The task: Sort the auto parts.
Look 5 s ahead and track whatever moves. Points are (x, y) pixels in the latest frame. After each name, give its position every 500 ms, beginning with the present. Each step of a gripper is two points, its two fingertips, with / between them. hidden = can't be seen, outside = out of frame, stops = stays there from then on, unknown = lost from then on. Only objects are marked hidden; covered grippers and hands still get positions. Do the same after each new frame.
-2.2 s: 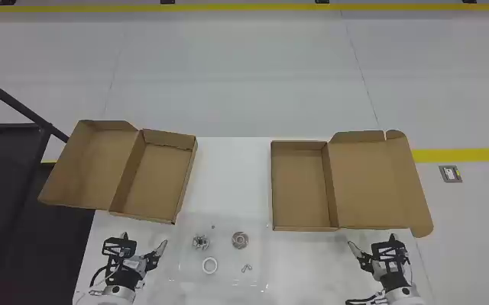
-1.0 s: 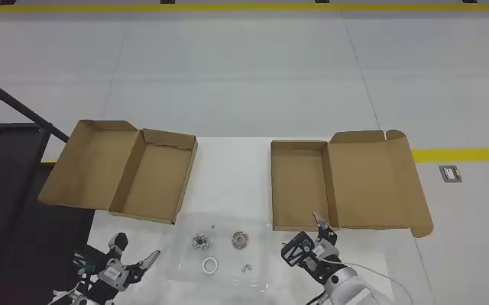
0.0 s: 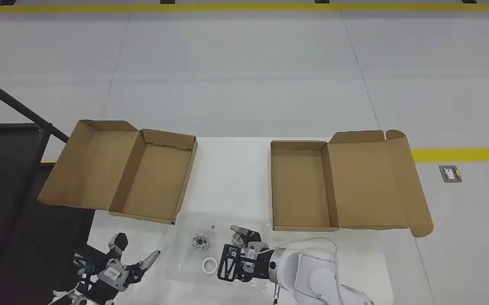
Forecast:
round metal flange hub: (240, 240) (240, 240) (240, 240) (240, 240) (239, 240) (235, 238) (262, 202) (294, 171) (303, 177) hidden (303, 177)
robot's right gripper: (224, 275)/(238, 221) (228, 258)/(235, 219) (237, 247)/(242, 226) (238, 247)/(241, 227) (235, 238)/(236, 233) (234, 239)/(235, 232) (259, 195)/(263, 191) (296, 166)/(300, 164) (300, 176)/(312, 171) (271, 180)/(304, 157) (240, 243)/(263, 197)

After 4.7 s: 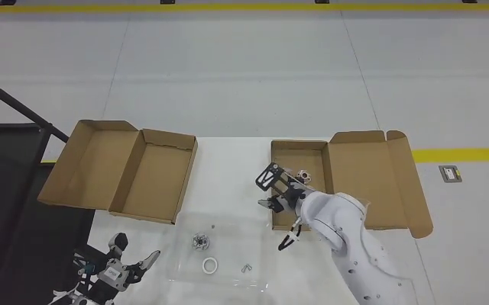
robot's right gripper: (260, 202)/(291, 170) (240, 243)/(263, 197) (233, 264)/(253, 215) (233, 273)/(252, 226) (236, 273)/(253, 234) (246, 269)/(252, 254) (246, 274)/(251, 261) (248, 272)/(252, 262) (247, 257)/(247, 256) (236, 228)/(236, 228) (243, 219)/(244, 218)

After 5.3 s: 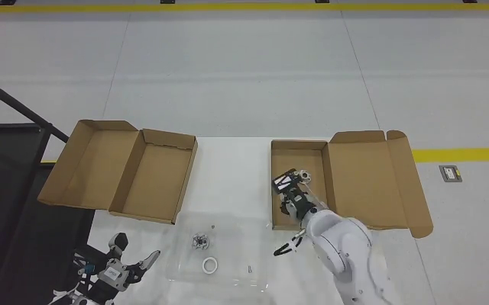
robot's right gripper: (284, 190)/(285, 190) (292, 195)/(293, 195) (291, 196)/(298, 193) (287, 193)/(305, 184) (251, 220)/(287, 190) (236, 249)/(275, 216) (223, 264)/(262, 229) (221, 274)/(255, 245) (234, 276)/(255, 258) (239, 278)/(255, 264) (246, 266)/(247, 266)

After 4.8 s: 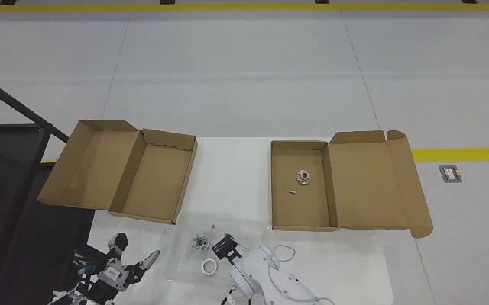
robot's left gripper: (117, 234)/(158, 252) (117, 234)/(158, 252) (117, 234)/(158, 252) (117, 234)/(158, 252) (117, 234)/(158, 252) (128, 231)/(172, 261) (175, 229)/(208, 268) (180, 233)/(213, 269) (187, 224)/(220, 254) (192, 230)/(216, 249) (195, 230)/(210, 243)
robot's right gripper: (244, 275)/(254, 267) (237, 246)/(237, 245) (239, 232)/(239, 232) (298, 194)/(298, 194) (303, 202)/(305, 202) (287, 200)/(326, 194) (272, 240)/(321, 214) (270, 253)/(319, 225) stops

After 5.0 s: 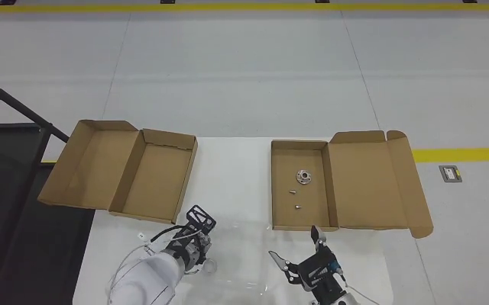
cylindrical metal coupling: (202, 241) (177, 216) (166, 192) (154, 167) (160, 167) (164, 170) stops
robot's left gripper: (195, 230)/(210, 243) (137, 207)/(159, 216) (125, 201)/(148, 206) (135, 158)/(155, 160) (150, 162)/(167, 164) (146, 163)/(175, 168) (143, 153)/(187, 165) (177, 196)/(206, 238) (190, 214)/(212, 260) (197, 232)/(213, 270) (205, 244)/(214, 268)

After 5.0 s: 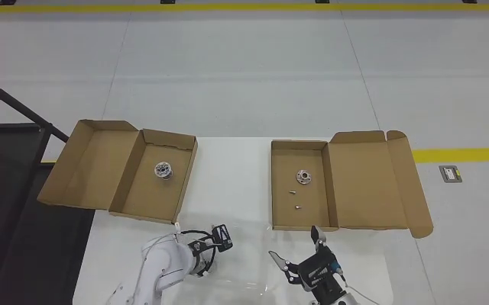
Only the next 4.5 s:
white ring: (209, 266) (209, 266) (207, 262) (194, 233) (172, 213) (149, 197) (131, 183) (139, 196) (140, 200) (140, 201)
robot's left gripper: (205, 244)/(214, 268) (207, 250)/(213, 269) (211, 256)/(211, 257) (198, 227)/(198, 227) (161, 205)/(161, 206) (138, 186)/(139, 187) (125, 179)/(126, 179) (135, 191)/(135, 192) (129, 188)/(146, 192) (133, 184)/(154, 188)

